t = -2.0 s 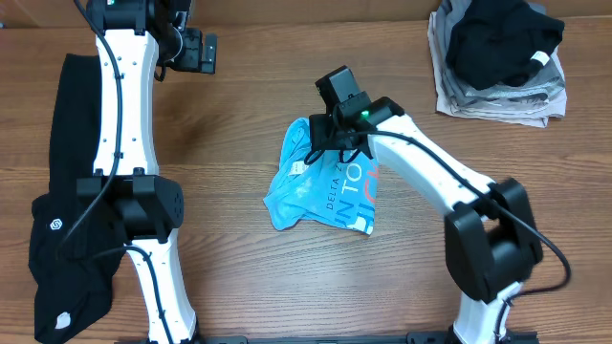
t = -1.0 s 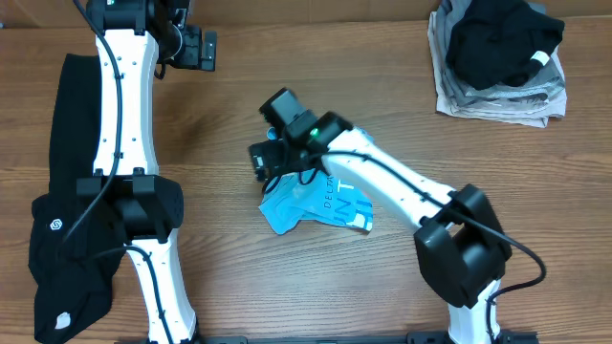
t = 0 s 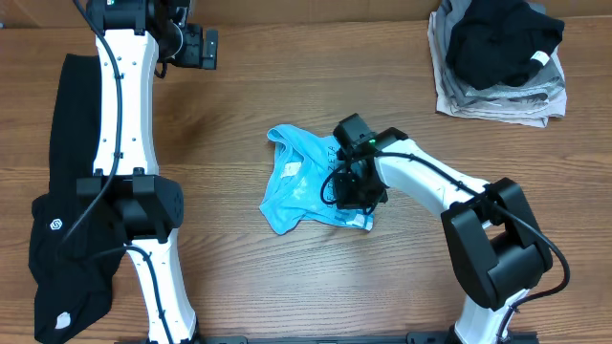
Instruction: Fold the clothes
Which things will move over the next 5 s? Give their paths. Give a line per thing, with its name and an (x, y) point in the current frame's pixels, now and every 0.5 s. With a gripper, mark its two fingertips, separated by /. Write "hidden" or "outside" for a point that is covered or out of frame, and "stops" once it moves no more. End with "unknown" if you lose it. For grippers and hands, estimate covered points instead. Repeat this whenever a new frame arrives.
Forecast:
light blue printed T-shirt: (318, 183) (336, 182) (366, 186) (378, 187) (377, 188) (376, 190) (390, 171) (414, 140) (460, 96) (525, 38) (500, 30)
robot's left gripper: (166, 56)/(214, 58) (167, 56)/(215, 58) (168, 56)/(215, 57) (168, 54)/(216, 56) (168, 54)/(216, 55) (168, 54)/(216, 55) (168, 53)/(216, 55) (170, 53)/(217, 54) (170, 52)/(217, 54) (170, 45)/(217, 46) (169, 40)/(217, 42)
robot's right gripper: (348, 205)/(348, 205) (377, 197)/(377, 197) (423, 185)/(426, 187) (405, 162)/(434, 169) (342, 198)/(381, 188) (348, 206)/(371, 197) (373, 193)/(376, 193) (394, 156)/(399, 156) (483, 80)/(488, 81) outside (503, 23)/(510, 22)

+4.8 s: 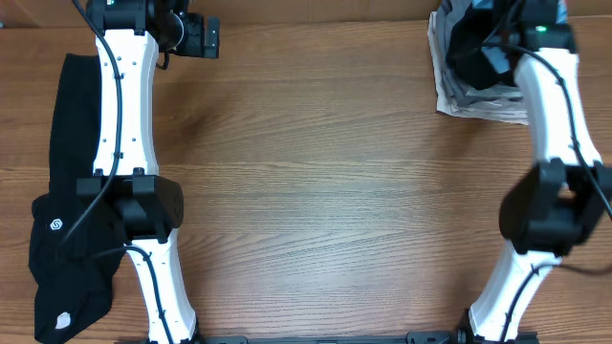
light blue printed T-shirt: (507, 30) (490, 31) (482, 31) (476, 32) (475, 33) (480, 32) stops
robot's right gripper: (524, 3)/(530, 3) (466, 33)/(513, 33) outside (465, 27)/(503, 37) (498, 35)/(536, 52) outside/(605, 8) (518, 26)/(584, 33) (458, 32)/(522, 23) (434, 153)/(486, 143) (433, 189)/(478, 186) (437, 193)/(482, 193)

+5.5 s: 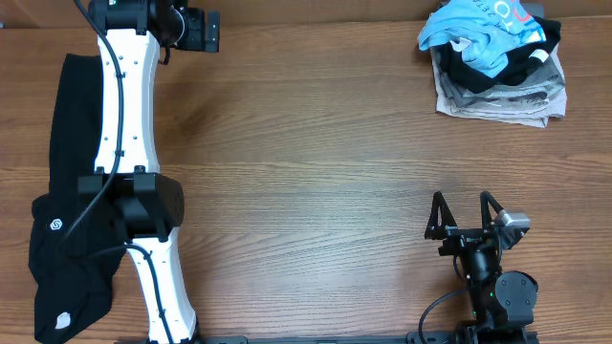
robot's left gripper: (170, 34)/(217, 36) (170, 34)/(217, 36) (208, 32)/(257, 40) (258, 82)/(310, 109) (207, 128)/(260, 147) (179, 181)/(233, 191) (160, 197)/(213, 199) stops

